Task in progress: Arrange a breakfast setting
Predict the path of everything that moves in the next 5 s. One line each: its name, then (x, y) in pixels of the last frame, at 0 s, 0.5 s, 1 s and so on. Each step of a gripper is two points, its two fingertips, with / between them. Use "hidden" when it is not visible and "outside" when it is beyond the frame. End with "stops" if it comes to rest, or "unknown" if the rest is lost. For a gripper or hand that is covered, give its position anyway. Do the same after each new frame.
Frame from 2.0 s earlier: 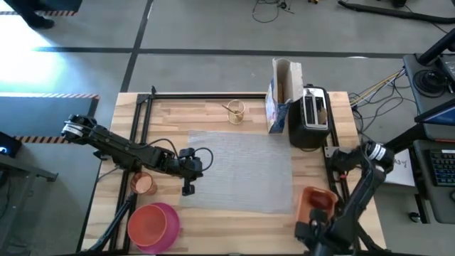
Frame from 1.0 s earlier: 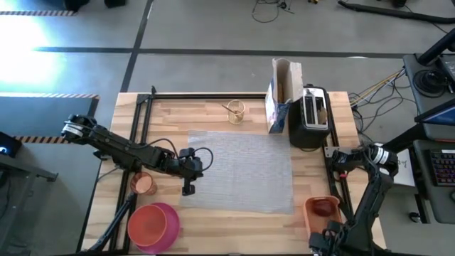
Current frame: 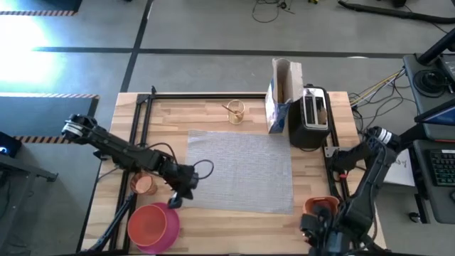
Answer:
red bowl: (147, 225) (147, 225) (147, 225) (147, 225) (147, 230) (149, 236) (159, 231) (187, 209) (211, 190) (219, 183) (226, 176)
robot's left gripper: (193, 199)/(193, 199) (171, 213)/(171, 213) (166, 220)/(165, 223) (165, 212)/(162, 220) (166, 213)/(164, 218) (164, 218)/(164, 218) (166, 216)/(166, 216) (199, 189)/(199, 189) (217, 170)/(217, 171) (226, 167)/(226, 167) (229, 154)/(229, 157)
robot's right gripper: (307, 241)/(307, 237) (297, 203)/(297, 199) (299, 191)/(300, 186) (300, 187)/(301, 181) (300, 187)/(301, 181) (300, 188)/(301, 182) (300, 188)/(301, 182) (299, 189)/(300, 183) stops

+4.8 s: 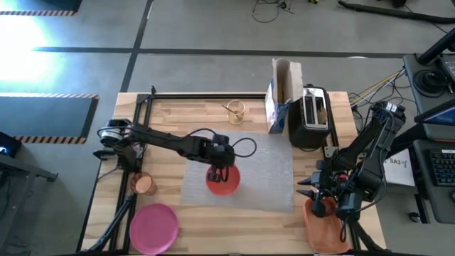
pink plate: (154, 228) (154, 228) (154, 228) (154, 228) (154, 228) (154, 228) (154, 228) (155, 228) (157, 227) (161, 229) (168, 233)
robot's left gripper: (227, 160)/(227, 160) (227, 155)/(227, 159) (212, 171)/(212, 175) (188, 201)/(188, 205) (180, 218)/(179, 222) (176, 215)/(173, 219) (174, 212)/(172, 215) (177, 207)/(174, 212) (178, 206)/(175, 210) (181, 207)/(178, 212) (181, 211)/(181, 212)

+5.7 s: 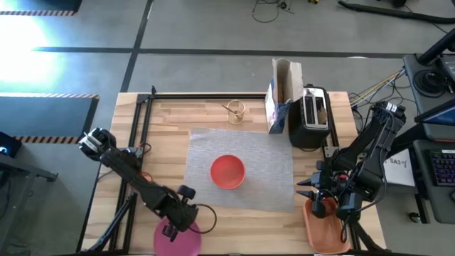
pink plate: (178, 240) (199, 233) (218, 226) (224, 226) (236, 220) (235, 210) (239, 191) (243, 186) (246, 185) (248, 183) (250, 182)
robot's left gripper: (188, 217)/(188, 217) (207, 210)/(207, 210) (229, 199)/(229, 199) (232, 199)/(232, 199) (240, 192)/(240, 192) (230, 181)/(230, 181) (232, 164)/(232, 164) (235, 161)/(235, 161) (236, 159)/(236, 159) (238, 158)/(238, 158) (242, 156)/(242, 156)
robot's right gripper: (296, 191)/(297, 185) (296, 191)/(297, 185) (296, 191)/(297, 185) (297, 193)/(297, 186) (320, 219)/(318, 213) (291, 199)/(291, 192) (287, 197)/(287, 191) (280, 186)/(281, 183) (273, 181)/(276, 177) (270, 178)/(274, 173) (267, 175)/(271, 170)

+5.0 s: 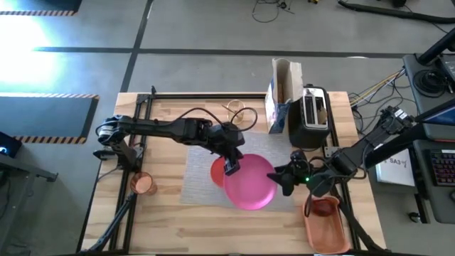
pink plate: (250, 182) (253, 182) (253, 182) (263, 178) (275, 175) (272, 179) (266, 182) stops
robot's left gripper: (242, 156)/(242, 156) (244, 155)/(244, 155) (245, 155)/(246, 157) (246, 156)/(246, 163) (238, 162)/(238, 170) (234, 166)/(234, 173) (231, 169)/(231, 176) (210, 164)/(212, 171) (201, 177)/(201, 177) (203, 182)/(204, 182) (200, 186)/(200, 186)
robot's right gripper: (267, 175)/(271, 170) (268, 172)/(270, 170) (268, 172)/(269, 170) (274, 166)/(275, 165) (289, 160)/(291, 159) (283, 165)/(285, 163) (277, 162)/(279, 161) (280, 165)/(284, 161) (288, 162)/(291, 159) stops

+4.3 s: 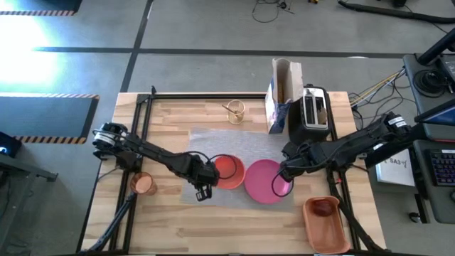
red bowl: (227, 171) (227, 171) (224, 176) (221, 177) stops
robot's left gripper: (205, 181)/(205, 181) (200, 184)/(200, 184) (197, 193)/(197, 193) (192, 193)/(192, 193) (193, 193)/(193, 193) (200, 197)/(200, 197) (188, 199)/(189, 201) (168, 183)/(169, 185) (153, 186)/(155, 187) (152, 186)/(154, 187) (148, 184)/(150, 185)
robot's right gripper: (291, 161)/(291, 160) (293, 161)/(293, 161) (290, 161)/(290, 161) (283, 159)/(283, 159) (281, 156)/(281, 156) (276, 155)/(277, 153) (272, 160)/(274, 157) (275, 144)/(278, 141) stops

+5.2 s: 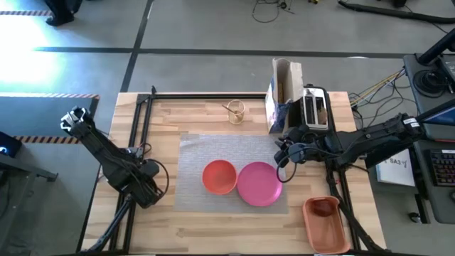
translucent orange cup: hidden hidden hidden (166, 167) (178, 158) (193, 152) (198, 153) stops
robot's left gripper: (149, 184)/(151, 186) (149, 183)/(153, 187) (152, 186)/(153, 186) (161, 183)/(161, 183) (184, 163)/(184, 163) (194, 160)/(194, 160) (200, 159)/(200, 159) (201, 159)/(201, 161) (206, 154)/(208, 160) (200, 166)/(202, 171) (196, 161)/(198, 165)

